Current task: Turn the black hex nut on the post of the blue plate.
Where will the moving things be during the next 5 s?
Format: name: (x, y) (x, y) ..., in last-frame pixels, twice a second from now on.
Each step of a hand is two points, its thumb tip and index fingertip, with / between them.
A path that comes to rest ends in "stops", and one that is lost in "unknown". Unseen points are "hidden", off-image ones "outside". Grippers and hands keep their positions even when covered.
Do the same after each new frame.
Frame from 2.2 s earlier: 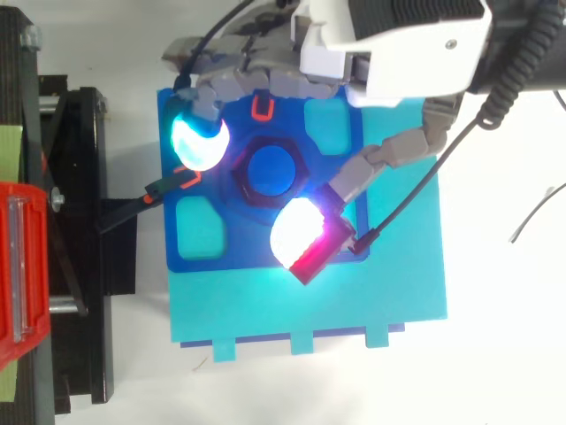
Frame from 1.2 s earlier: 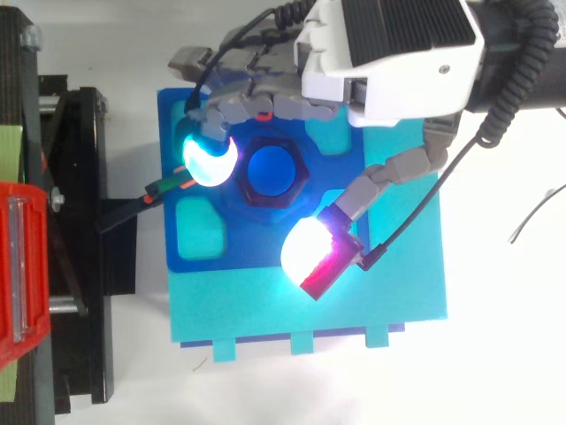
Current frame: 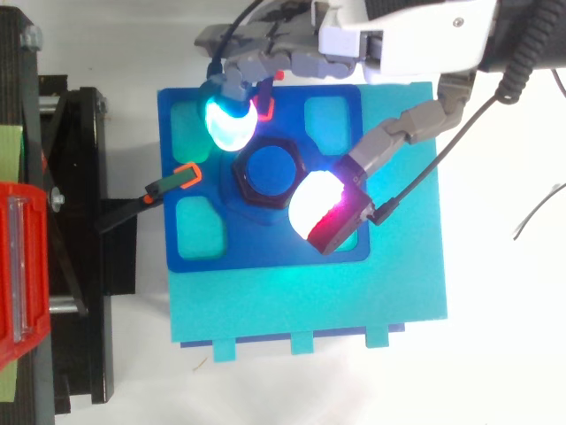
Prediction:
robot hand with glowing fingertips: (305, 219)/(233, 137) (328, 220)/(247, 132) (300, 249)/(223, 155) (271, 277)/(200, 178) (256, 296)/(190, 195) (263, 302)/(201, 205) (267, 294)/(205, 201) (269, 283)/(208, 193) (272, 271)/(210, 186) (280, 252)/(216, 171) (290, 233)/(222, 156)

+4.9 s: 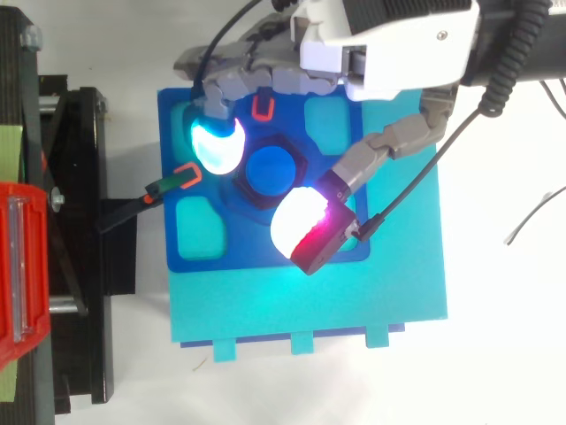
robot hand with glowing fingertips: (287, 237)/(220, 159) (300, 213)/(229, 143) (308, 197)/(239, 128) (304, 195)/(234, 125) (294, 209)/(223, 135) (275, 239)/(206, 157) (261, 260)/(196, 174) (263, 265)/(204, 181) (270, 258)/(210, 176) (277, 243)/(215, 165) (285, 228)/(221, 152)

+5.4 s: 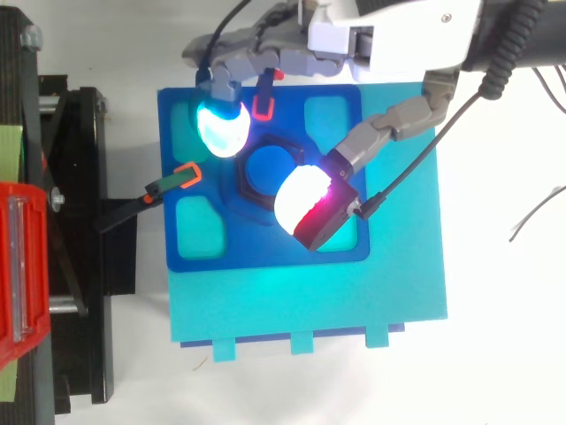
robot hand with glowing fingertips: (291, 215)/(225, 143) (280, 231)/(212, 153) (269, 246)/(200, 163) (263, 270)/(200, 187) (266, 271)/(205, 191) (267, 269)/(207, 190) (271, 269)/(209, 190) (277, 270)/(210, 191) (282, 270)/(209, 190) stops

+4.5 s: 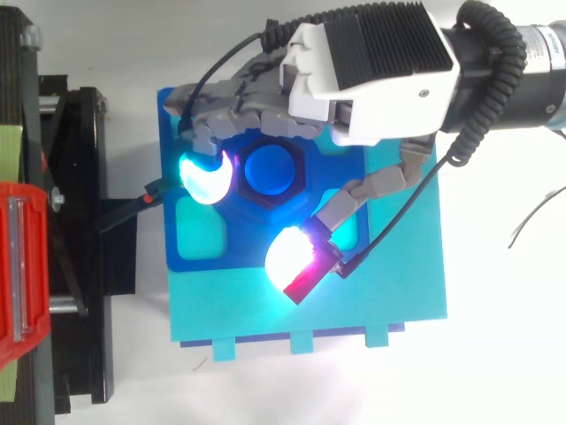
robot hand with glowing fingertips: (280, 271)/(208, 189) (281, 269)/(208, 189) (278, 269)/(206, 187) (271, 263)/(201, 180) (269, 261)/(200, 176) (270, 263)/(200, 177) (271, 266)/(201, 180) (273, 268)/(203, 183) (274, 270)/(198, 183) (278, 276)/(197, 185) (279, 275)/(198, 187)

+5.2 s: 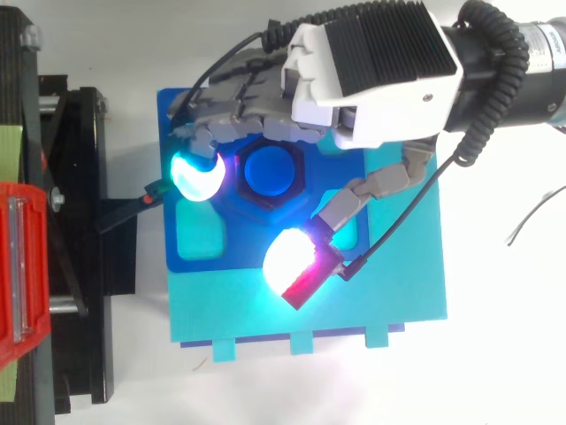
robot hand with glowing fingertips: (279, 274)/(199, 187) (277, 261)/(206, 176) (284, 256)/(211, 178) (287, 247)/(213, 180) (288, 242)/(213, 181) (287, 237)/(213, 181) (284, 248)/(213, 183) (275, 269)/(205, 187) (291, 276)/(213, 175) (407, 259)/(309, 129) (455, 232)/(349, 112)

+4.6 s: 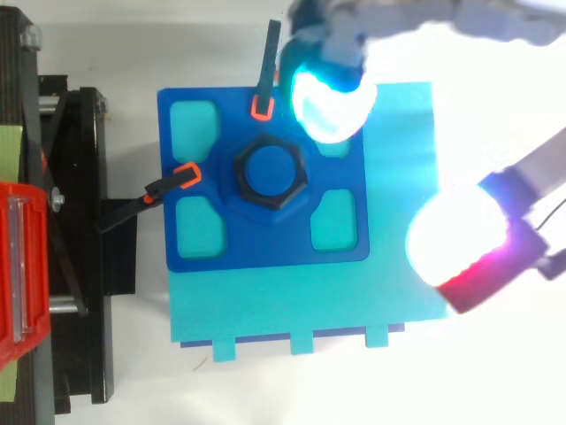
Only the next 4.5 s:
robot hand with glowing fingertips: (435, 255)/(333, 118) (460, 226)/(353, 110) (484, 197)/(373, 102) (508, 168)/(394, 95) (508, 168)/(394, 95) (508, 168)/(394, 95) (508, 168)/(394, 95) (510, 165)/(394, 94) (512, 157)/(394, 94) (514, 153)/(394, 94)

